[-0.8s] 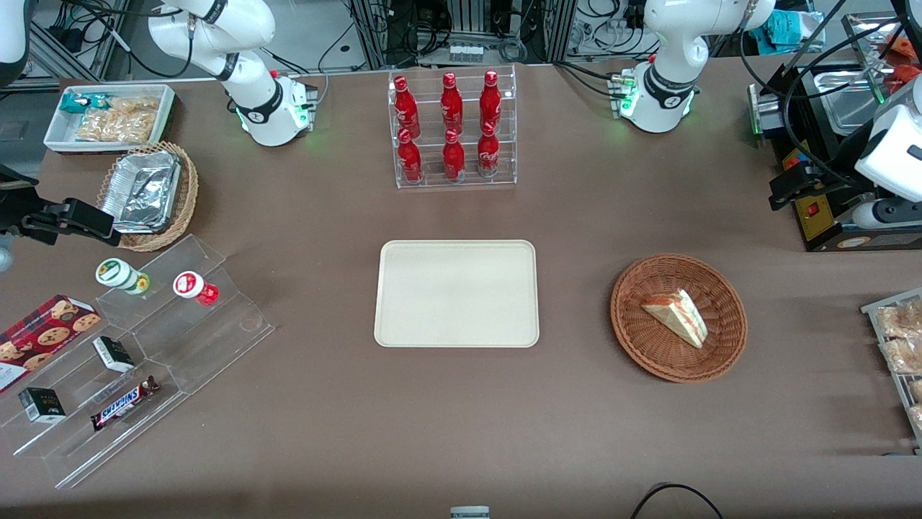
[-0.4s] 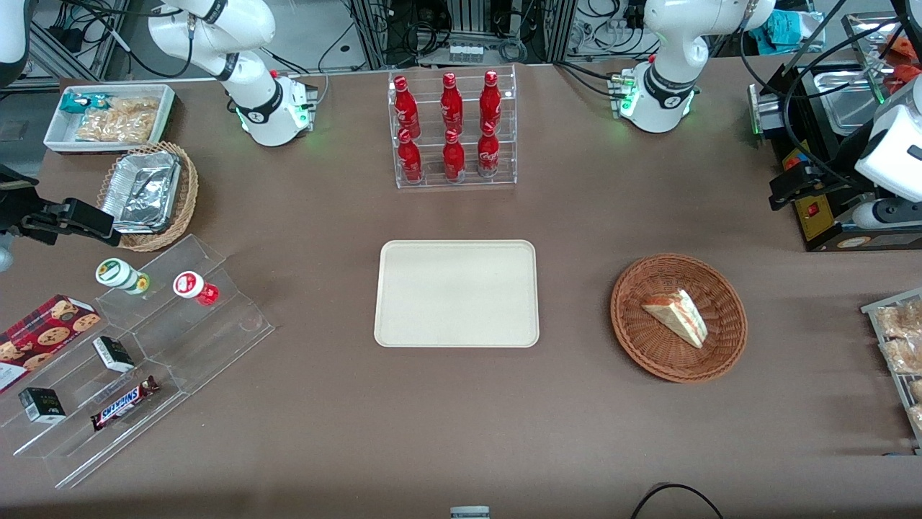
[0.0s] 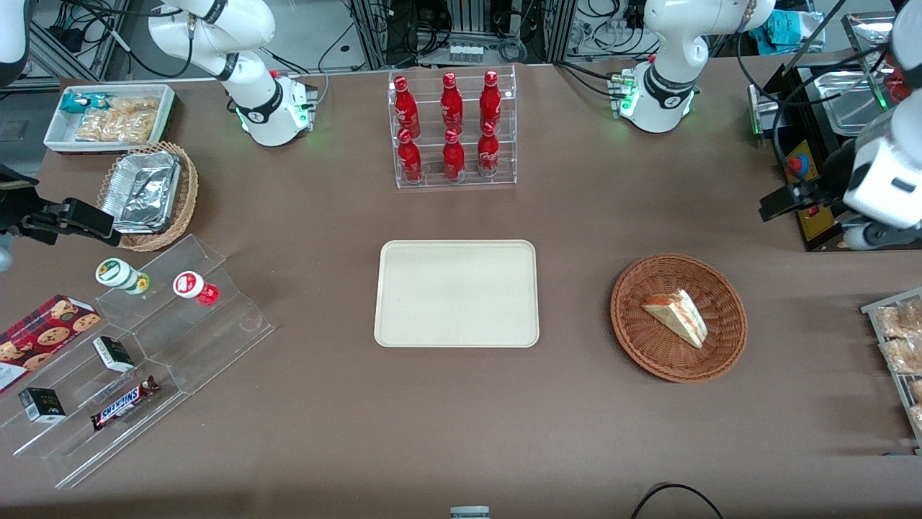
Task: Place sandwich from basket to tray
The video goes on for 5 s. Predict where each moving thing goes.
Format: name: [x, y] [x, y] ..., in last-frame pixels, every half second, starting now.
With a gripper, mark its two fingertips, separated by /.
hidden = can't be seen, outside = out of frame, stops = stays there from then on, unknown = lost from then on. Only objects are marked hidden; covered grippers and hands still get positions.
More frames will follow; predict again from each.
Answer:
triangular sandwich: [677, 314] [677, 314] [677, 314] [677, 314] [677, 314] [680, 320] [628, 317] [531, 321] [487, 306] [465, 296] [462, 296]
gripper: [764, 215]/[819, 202] [724, 270]/[763, 244] [687, 322]/[712, 289] [672, 323]/[695, 291] [667, 317]/[686, 291] [676, 314]/[681, 307] [625, 308]/[632, 301] [515, 304]/[524, 299] [468, 282]/[478, 281] [463, 283]/[473, 283] [451, 283]/[475, 283]

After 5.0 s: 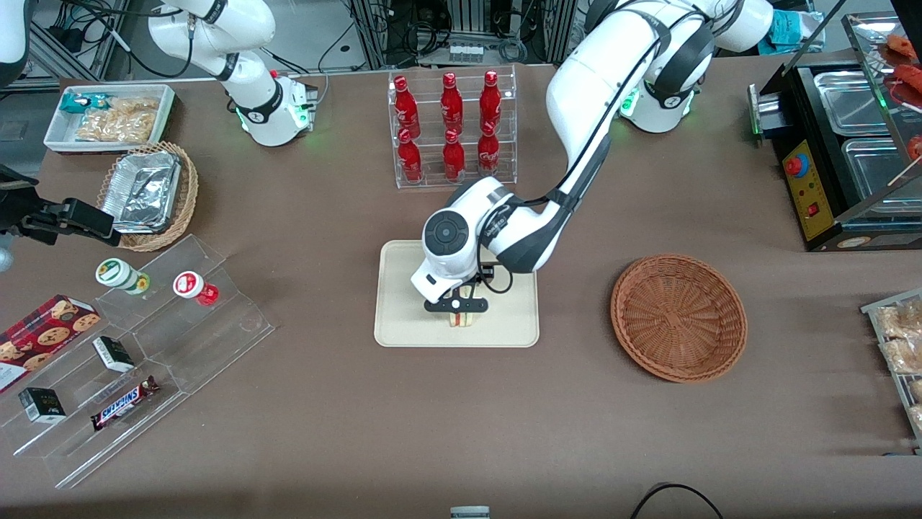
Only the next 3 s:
gripper: [451, 282]/[476, 282] [491, 277]/[538, 272] [593, 259]/[644, 253] [685, 228]/[740, 221] [735, 223]/[791, 213] [749, 223]/[806, 212] [760, 206]/[818, 195]

